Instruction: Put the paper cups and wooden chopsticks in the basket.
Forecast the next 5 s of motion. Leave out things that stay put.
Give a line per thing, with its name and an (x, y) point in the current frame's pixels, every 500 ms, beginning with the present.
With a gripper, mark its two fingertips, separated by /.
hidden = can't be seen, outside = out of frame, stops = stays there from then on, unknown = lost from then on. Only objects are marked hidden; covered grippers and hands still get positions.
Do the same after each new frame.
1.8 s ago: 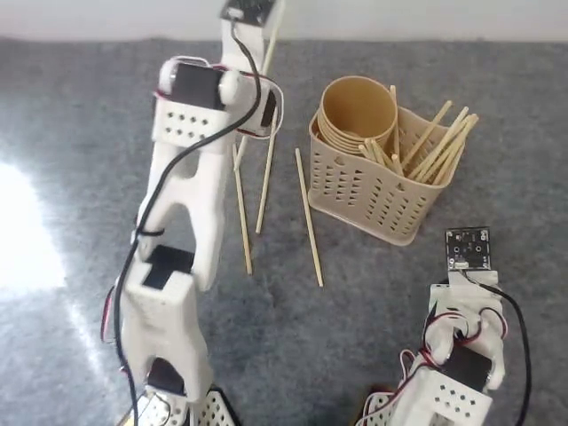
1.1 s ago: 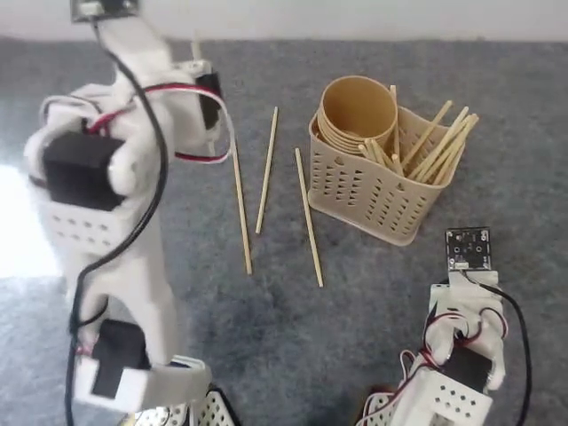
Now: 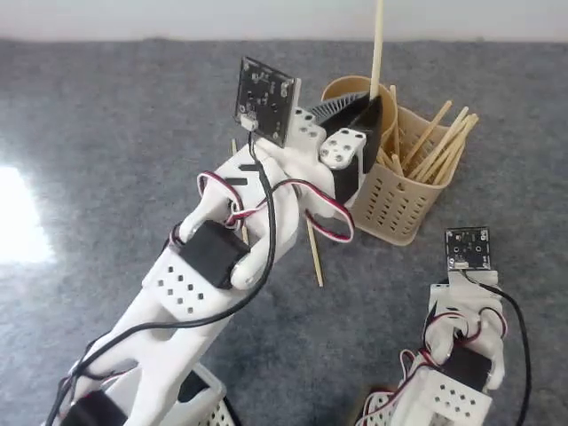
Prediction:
wooden chopstick: (375, 87) (435, 94) (453, 109) (440, 145) (435, 159) stops
wooden chopstick: (241, 207) (241, 207) (241, 207) (241, 207) (241, 207) (241, 207) (241, 207) (241, 207) (241, 207) (235, 208) (230, 204)
left gripper: (369, 93)/(379, 97) (430, 96)/(440, 100) (445, 109)/(459, 116) (428, 114)/(463, 136) (318, 112)/(365, 136) (236, 157)/(281, 170) (221, 191)/(262, 197) (221, 194)/(260, 198) (216, 193)/(253, 194) (217, 192)/(241, 192) (226, 187)/(235, 187)

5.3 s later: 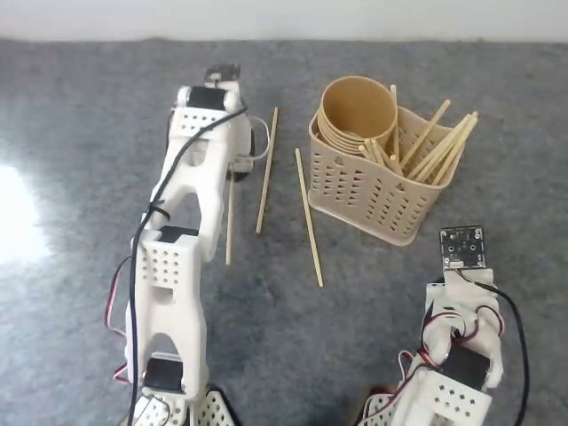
wooden chopstick: (232, 197) (236, 151) (251, 101) (320, 88) (418, 82) (480, 89) (463, 76) (468, 79) (454, 117) (440, 154) (435, 170)
left gripper: (229, 178)/(237, 178) (233, 133)/(242, 133) (247, 85)/(257, 87) (316, 73)/(330, 77) (416, 67)/(429, 71) (480, 79)/(491, 84) (464, 63)/(475, 67) (472, 57)/(486, 65) (452, 74)/(484, 97) (432, 91)/(483, 128) (343, 117)/(402, 147)

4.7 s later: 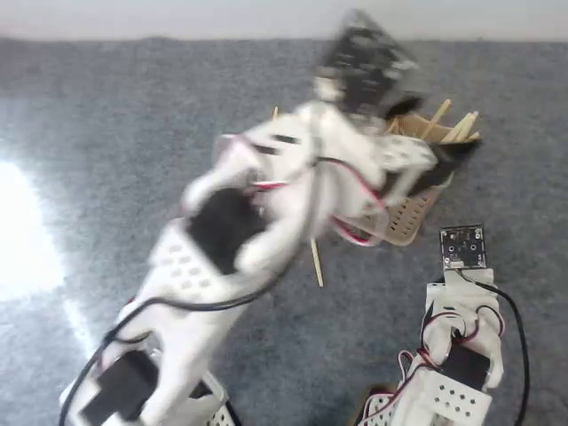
wooden chopstick: (267, 170) (267, 170) (267, 170) (267, 170) (267, 170) (267, 170) (267, 170) (266, 171) (262, 171) (252, 160) (238, 161)
left gripper: (424, 98)/(482, 141) (289, 131)/(349, 151) (153, 164)/(216, 161) (180, 186)/(234, 187) (217, 191)/(261, 196) (233, 187)/(269, 192) (246, 184)/(276, 188) (254, 186)/(274, 190) (255, 180)/(262, 183) (245, 169)/(252, 171) (231, 168)/(238, 171)
right gripper: (441, 280)/(450, 280) (441, 280)/(450, 280) (441, 280)/(450, 280) (441, 280)/(450, 280) (441, 280)/(450, 280) (441, 280)/(450, 280) (441, 280)/(450, 280) (441, 280)/(450, 280) (437, 278)/(448, 277) (417, 269)/(436, 259) (397, 256)/(426, 239)

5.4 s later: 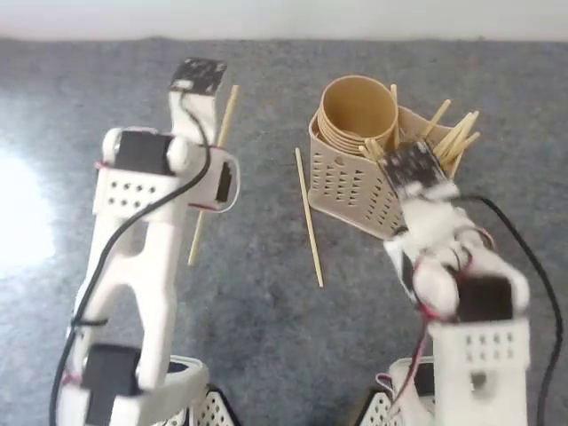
wooden chopstick: (213, 176) (162, 184) (164, 192) (166, 199) stops
wooden chopstick: (309, 217) (309, 217) (309, 217) (308, 218) (307, 219) (309, 220) (310, 221) (310, 221) (305, 219) (294, 215) (282, 210)
left gripper: (207, 184)/(215, 186) (158, 201)/(169, 201) (161, 206)/(171, 206) (163, 210)/(173, 209) stops
right gripper: (396, 232)/(425, 217) (328, 225)/(355, 210) (313, 227)/(339, 213) (299, 230)/(324, 216) (293, 234)/(318, 219) (292, 232)/(317, 217) (300, 233)/(321, 220) (306, 236)/(321, 225) (302, 233)/(312, 226) (295, 228)/(304, 221) (288, 223)/(295, 217)

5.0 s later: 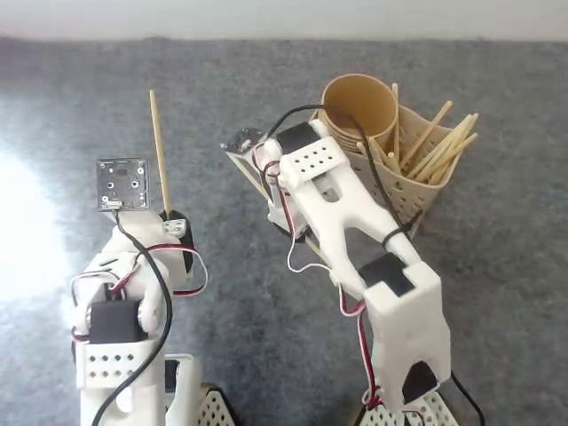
wooden chopstick: (166, 199) (163, 196) (161, 191) (200, 156) (260, 117) (311, 94) (352, 86) (388, 88) (425, 89) (425, 138) (413, 175)
wooden chopstick: (282, 210) (257, 178) (308, 141) (395, 111) (424, 105) (423, 121) (426, 144) (429, 151) (432, 158) stops
left gripper: (163, 211)/(173, 210) (161, 207)/(171, 206) (160, 202)/(169, 200) (198, 168)/(209, 167) (260, 132)/(272, 132) (312, 106)/(324, 107) (349, 91)/(361, 93) (384, 91)/(395, 93) (419, 91)/(429, 94) (428, 102)/(464, 124) (365, 96)/(419, 124)
right gripper: (288, 223)/(295, 217) (273, 200)/(280, 194) (319, 159)/(326, 153) (393, 113)/(403, 110) (419, 122)/(430, 122) (417, 152)/(438, 150) (434, 164)/(470, 166) (481, 182)/(515, 198) (528, 200)/(559, 229) (538, 204)/(566, 235) (535, 203)/(566, 233)

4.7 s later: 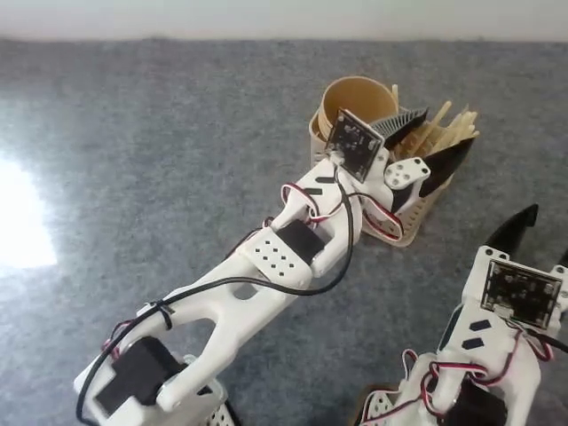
wooden chopstick: (422, 163) (407, 183) stops
left gripper: (429, 107)/(475, 138) (323, 89)/(382, 114) (224, 135)/(265, 148) (125, 181)/(148, 181) (117, 214)/(137, 212) (132, 245)/(154, 242) (151, 261)/(172, 259) (160, 272)/(180, 270) (162, 280)/(181, 279) stops
right gripper: (538, 204)/(566, 235) (532, 202)/(566, 231) (513, 211)/(543, 228) (494, 220)/(518, 224) (454, 236)/(475, 235) (409, 255)/(427, 250) (390, 262)/(407, 259) (387, 277)/(403, 277) (395, 288)/(410, 288) (400, 289)/(414, 290) (400, 289)/(414, 290)

